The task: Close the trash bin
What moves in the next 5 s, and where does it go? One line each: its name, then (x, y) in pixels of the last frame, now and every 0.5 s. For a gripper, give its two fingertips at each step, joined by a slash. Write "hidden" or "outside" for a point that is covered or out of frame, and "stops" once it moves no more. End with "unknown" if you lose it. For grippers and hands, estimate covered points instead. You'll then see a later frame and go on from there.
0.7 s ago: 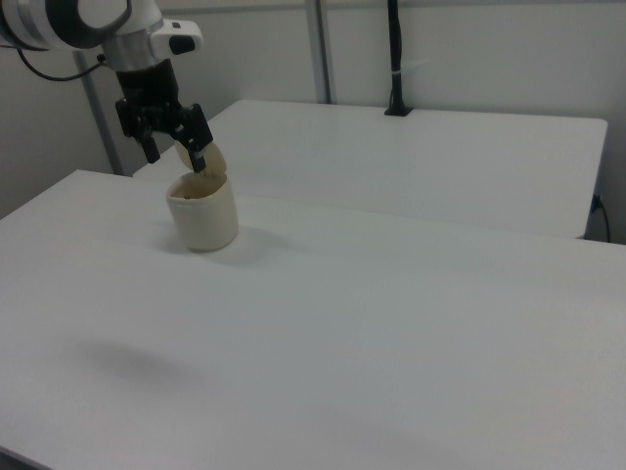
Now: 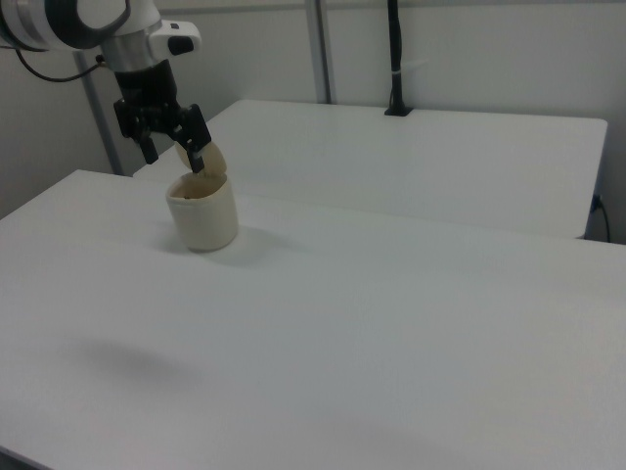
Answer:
cream trash bin lid: (201, 157) (201, 157) (201, 157) (201, 157) (201, 157) (201, 157) (201, 157) (201, 157) (200, 160) (200, 166) (199, 173)
gripper: (198, 170)/(156, 162) (198, 170)/(156, 163) (197, 175)/(152, 171) (196, 160)/(157, 157) (186, 132)/(182, 130) (196, 122)/(195, 122) (201, 122)/(201, 122) (204, 131)/(204, 131) (203, 131)/(203, 131) (192, 142)/(191, 142) (194, 168)/(193, 168)

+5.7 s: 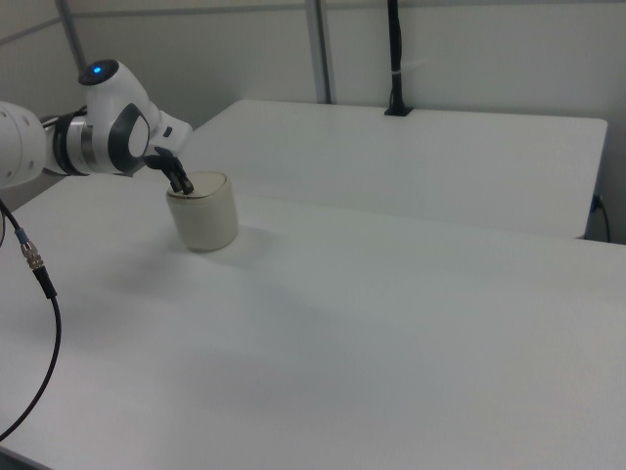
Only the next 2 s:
gripper: (190, 190)/(190, 190) (190, 193)/(190, 193) (185, 171)/(185, 170) (152, 170)/(139, 155) (171, 178)/(137, 160)

